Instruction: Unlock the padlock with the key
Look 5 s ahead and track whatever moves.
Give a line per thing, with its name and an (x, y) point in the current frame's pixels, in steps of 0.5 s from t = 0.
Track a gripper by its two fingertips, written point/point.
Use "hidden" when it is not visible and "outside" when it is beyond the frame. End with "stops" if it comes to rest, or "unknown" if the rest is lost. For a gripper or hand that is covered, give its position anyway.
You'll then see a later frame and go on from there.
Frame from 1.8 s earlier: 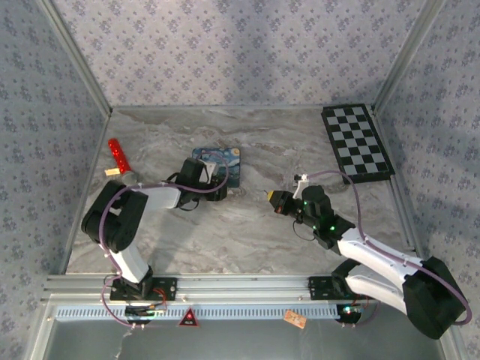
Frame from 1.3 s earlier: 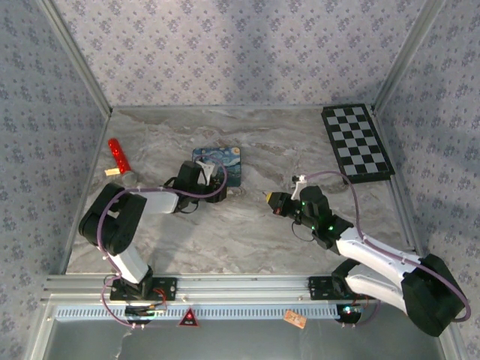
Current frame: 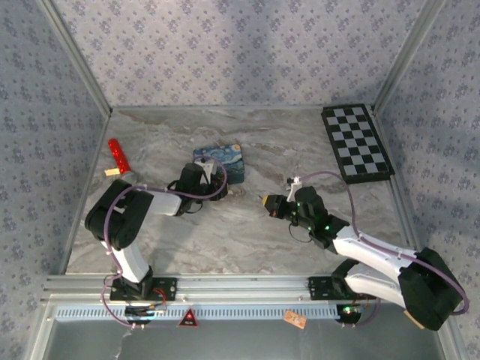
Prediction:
blue Starry Night box: (219, 165) (219, 165) (220, 165) (229, 168) (228, 168) stops
small silver key: (262, 198) (261, 198) (259, 199) (245, 193) (241, 190) (237, 187) (233, 184) (233, 183) stops
robot's left gripper: (222, 188)/(227, 188) (223, 188)/(227, 188) (225, 186)/(226, 186) (230, 179)/(230, 179) (226, 178)/(226, 178) (224, 177)/(224, 176) stops
robot's right gripper: (265, 199)/(265, 199) (264, 200)/(264, 200) (263, 201)/(263, 201) (248, 194)/(248, 194) (241, 184)/(241, 184) (238, 186)/(238, 186) (236, 185)/(236, 185) (237, 184)/(237, 184) (235, 183)/(236, 183) stops

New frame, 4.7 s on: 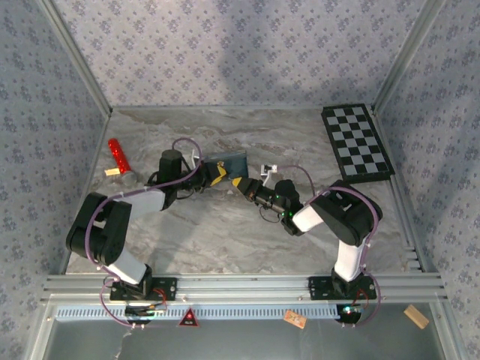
blue Starry Night box: (224, 166) (225, 166) (227, 165) (229, 163) (232, 160) (234, 158) (232, 163) (230, 167) stops
small padlock: (223, 170) (223, 169) (224, 168) (226, 166) (228, 164) (229, 164) (229, 169) (229, 175) (229, 178) stops
small silver key: (232, 180) (233, 179) (233, 178) (235, 176) (236, 173) (237, 172) (236, 177) (234, 182) (233, 184) stops
robot's left gripper: (224, 174)/(224, 173) (225, 174)/(225, 174) (226, 172)/(227, 172) (227, 172)/(228, 171) (229, 172)/(229, 171) (234, 170)/(235, 170) (234, 172)/(234, 171) (231, 177)/(231, 177) (230, 182)/(231, 182) stops
robot's right gripper: (234, 181)/(234, 181) (235, 181)/(235, 181) (236, 179)/(237, 179) (239, 177)/(239, 177) (239, 177)/(239, 177) (241, 172)/(241, 172) (239, 174)/(240, 174) (236, 181)/(236, 181) (235, 186)/(236, 186) stops

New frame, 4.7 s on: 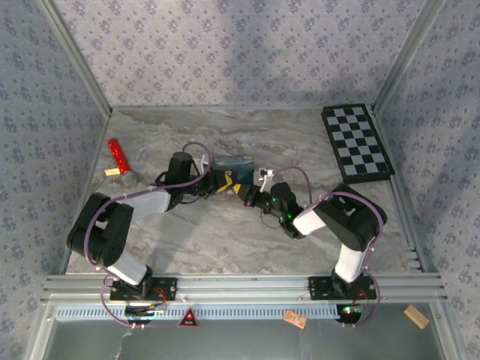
blue Starry Night box: (230, 170) (231, 171) (232, 172) (232, 171) (232, 171) (233, 170) (233, 171) (235, 174) (238, 175) stops
robot's right gripper: (236, 187)/(236, 187) (236, 189)/(236, 189) (236, 191)/(237, 190) (236, 192)/(237, 191) (235, 186)/(238, 187) (236, 185)/(237, 185) (236, 187)/(236, 187) (235, 192)/(236, 192) (233, 195)/(234, 194) (231, 198)/(232, 198) (235, 194)/(235, 194)

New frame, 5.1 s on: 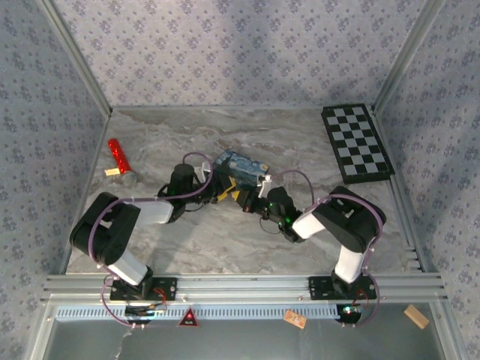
small padlock: (233, 183) (233, 184) (235, 187) (228, 185) (228, 187) (228, 187) (228, 187) (229, 186) (232, 179) (230, 189) (226, 199)
small silver key: (233, 192) (234, 191) (237, 196) (231, 199) (229, 202) (229, 201) (229, 200) (230, 197) (235, 189) (230, 199) (224, 209)
robot's left gripper: (231, 190)/(235, 184) (234, 187)/(234, 186) (236, 190)/(236, 189) (229, 190)/(230, 188) (228, 192)/(229, 190) (228, 192)/(229, 191) (229, 193)/(230, 191) (230, 190)/(231, 188) (233, 183)/(234, 182) (229, 194)/(230, 193) (222, 205)/(224, 205)
robot's right gripper: (235, 194)/(236, 194) (237, 191)/(237, 191) (237, 194)/(243, 194) (234, 204)/(240, 198) (229, 206)/(234, 199) (228, 202)/(234, 195) (231, 197)/(234, 194) (233, 193)/(234, 192) (236, 188)/(237, 188) (240, 200)/(248, 194) (245, 204)/(253, 199)

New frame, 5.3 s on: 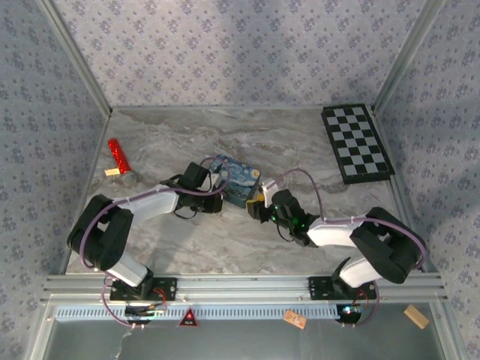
blue Starry Night box: (233, 181) (234, 178) (234, 178) (233, 177) (234, 174) (240, 173) stops
small padlock: (222, 202) (223, 201) (222, 200) (221, 201) (224, 200) (237, 196) (244, 197) stops
small silver key: (220, 212) (222, 212) (221, 210) (219, 211) (220, 208) (231, 203) (238, 205) stops
robot's left gripper: (219, 207)/(220, 207) (216, 206)/(221, 207) (207, 204)/(218, 205) (186, 194)/(201, 190) (194, 170)/(212, 165) (203, 172)/(220, 169) (205, 183)/(223, 178) (203, 182)/(220, 177) stops
robot's right gripper: (248, 202)/(257, 198) (252, 199)/(261, 196) (254, 195)/(263, 192) (234, 203)/(243, 203) (230, 202)/(240, 203) (244, 189)/(255, 192) (251, 193)/(261, 194) (246, 194)/(252, 195) stops

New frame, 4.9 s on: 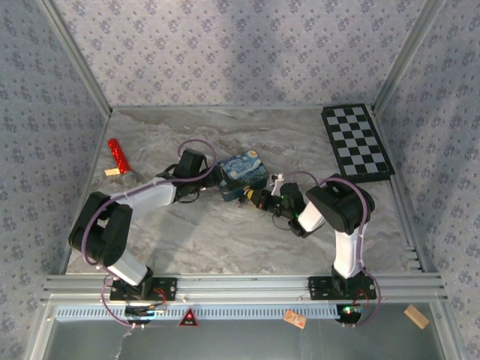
small padlock: (244, 197) (245, 196) (248, 194) (253, 191) (271, 187) (293, 194) (309, 214) (311, 222) (305, 218) stops
small silver key: (239, 205) (239, 204) (242, 202) (245, 197) (264, 195) (288, 203) (306, 224) (308, 232) (303, 226) stops
robot's left gripper: (201, 183)/(217, 176) (200, 183)/(216, 176) (199, 184)/(215, 175) (200, 184)/(216, 175) (203, 179)/(220, 170) (205, 162)/(221, 155) (186, 161)/(207, 157) (162, 186)/(185, 180) (158, 189)/(182, 183) (158, 189)/(182, 183) (151, 174)/(177, 168)
robot's right gripper: (249, 194)/(250, 194) (250, 194)/(250, 194) (252, 193)/(252, 193) (255, 189)/(255, 189) (268, 183)/(268, 183) (297, 182)/(297, 182) (313, 215)/(313, 215) (313, 217)/(313, 217) (305, 211)/(305, 211) (298, 208)/(306, 211) (306, 188)/(321, 193)

